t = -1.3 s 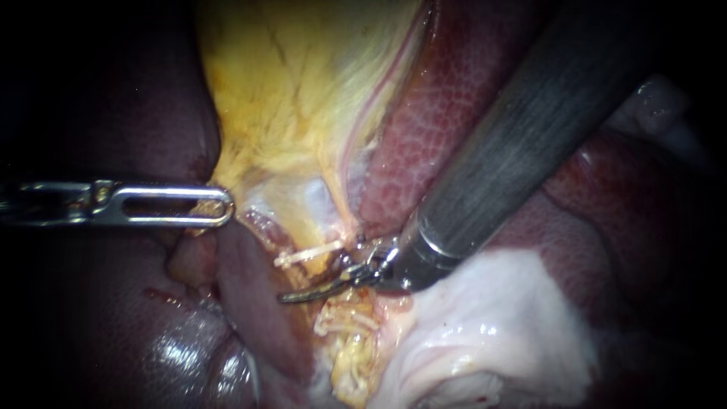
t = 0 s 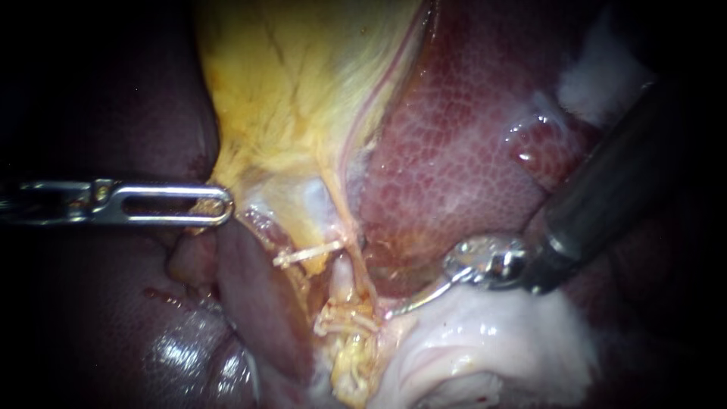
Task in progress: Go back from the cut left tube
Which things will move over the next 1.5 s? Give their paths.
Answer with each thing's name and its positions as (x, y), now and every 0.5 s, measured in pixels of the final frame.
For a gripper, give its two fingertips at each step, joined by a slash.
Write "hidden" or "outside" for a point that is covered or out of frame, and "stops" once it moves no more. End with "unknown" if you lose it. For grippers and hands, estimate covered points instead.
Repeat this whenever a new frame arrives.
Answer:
yellow gallbladder: (309, 119) (325, 121) (339, 124) (348, 125)
left gripper: (234, 208)/(231, 211) (270, 215)/(266, 220) (304, 220)/(300, 226) (323, 222)/(319, 227)
right gripper: (384, 315)/(385, 318) (411, 239)/(420, 274) (428, 193)/(442, 248) (428, 192)/(443, 249)

